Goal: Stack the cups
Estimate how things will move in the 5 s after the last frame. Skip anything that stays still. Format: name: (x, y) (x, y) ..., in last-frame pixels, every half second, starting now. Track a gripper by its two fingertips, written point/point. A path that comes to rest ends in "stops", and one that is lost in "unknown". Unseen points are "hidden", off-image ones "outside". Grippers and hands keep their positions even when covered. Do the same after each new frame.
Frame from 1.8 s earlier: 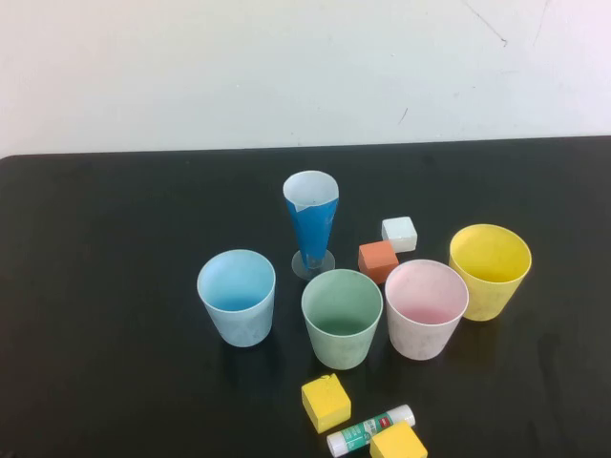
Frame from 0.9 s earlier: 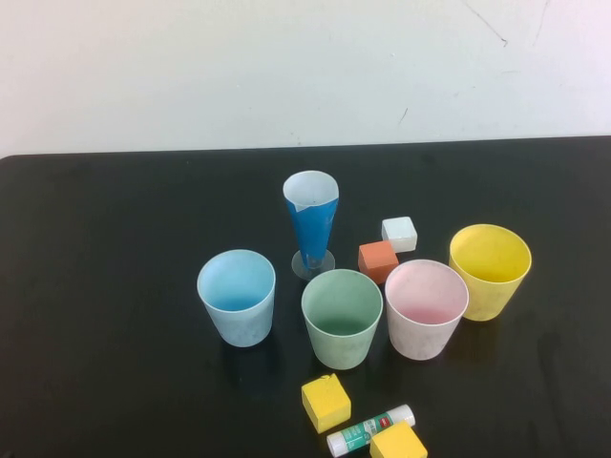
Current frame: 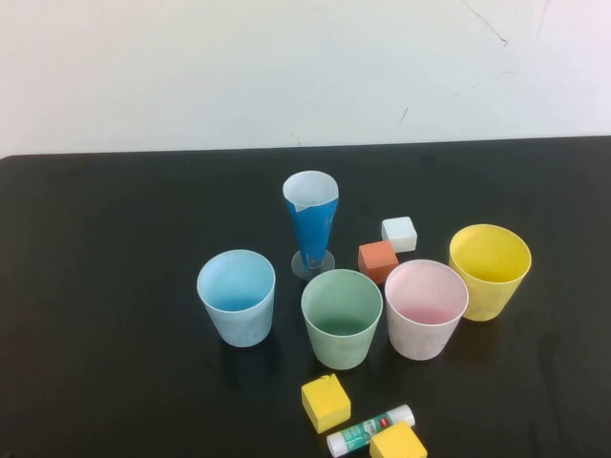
light blue cup: (237, 298) (237, 298) (237, 298) (237, 298) (237, 298) (237, 298) (237, 298) (240, 300) (229, 260) (300, 262) (327, 274)
robot's left gripper: outside outside (6, 420)/(6, 420) outside (116, 271)/(116, 271) (167, 220)/(167, 220) (214, 257)/(236, 266) (226, 297)/(253, 307) (224, 265)/(226, 266) (295, 267)/(297, 268) (331, 272)/(333, 273)

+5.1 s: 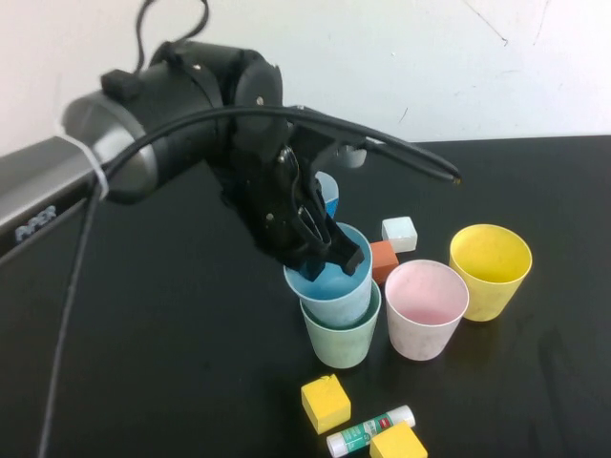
light blue cup: (329, 276) (344, 306) stops
yellow cup: (490, 272) (490, 272) (490, 272) (490, 272) (490, 272) (492, 255) (501, 170) (485, 194) (454, 269) (428, 301) (446, 278)
pink cup: (426, 309) (426, 309) (426, 309) (426, 309) (426, 309) (426, 309) (426, 309) (426, 309) (426, 309) (426, 309) (444, 288)
robot's left gripper: (330, 279)/(332, 280) (320, 230)/(346, 243) (246, 155)/(246, 155) (122, 306)/(123, 306) (92, 307)/(93, 308) (81, 311)/(81, 312) (77, 313)/(78, 314) (77, 313)/(77, 313) (84, 324)/(84, 324) stops
robot's right gripper: outside outside outside outside (519, 257)/(523, 251) (496, 271)/(527, 246) (507, 205)/(508, 204) (499, 175)/(500, 173) (465, 250)/(466, 249) (444, 273)/(464, 250) (456, 270)/(458, 268)

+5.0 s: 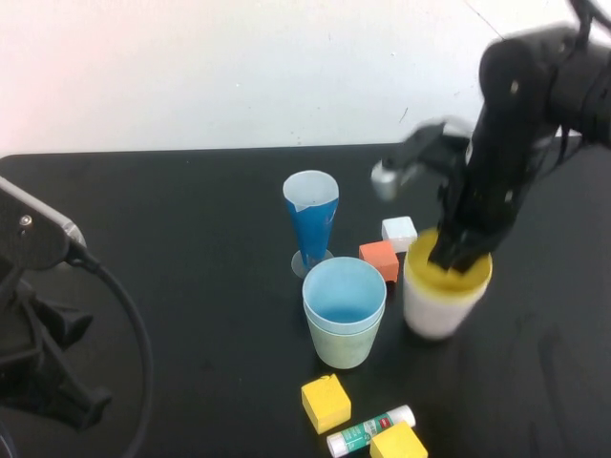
yellow cup: (446, 278) (397, 173) (365, 235) (358, 252) (351, 268) (345, 285) stops
pink cup: (444, 288) (386, 183) (358, 245) (354, 262) (349, 279) (345, 296) stops
robot's left gripper: (81, 326)/(82, 326) (80, 325)/(81, 325) (77, 329)/(77, 329) (71, 335)/(71, 335) outside outside stops
robot's right gripper: (456, 270)/(458, 268) (395, 164)/(397, 162) (367, 226)/(369, 223) (371, 207)/(379, 196) (487, 177)/(487, 177) (582, 284)/(582, 283) (579, 301)/(579, 301) outside outside outside outside

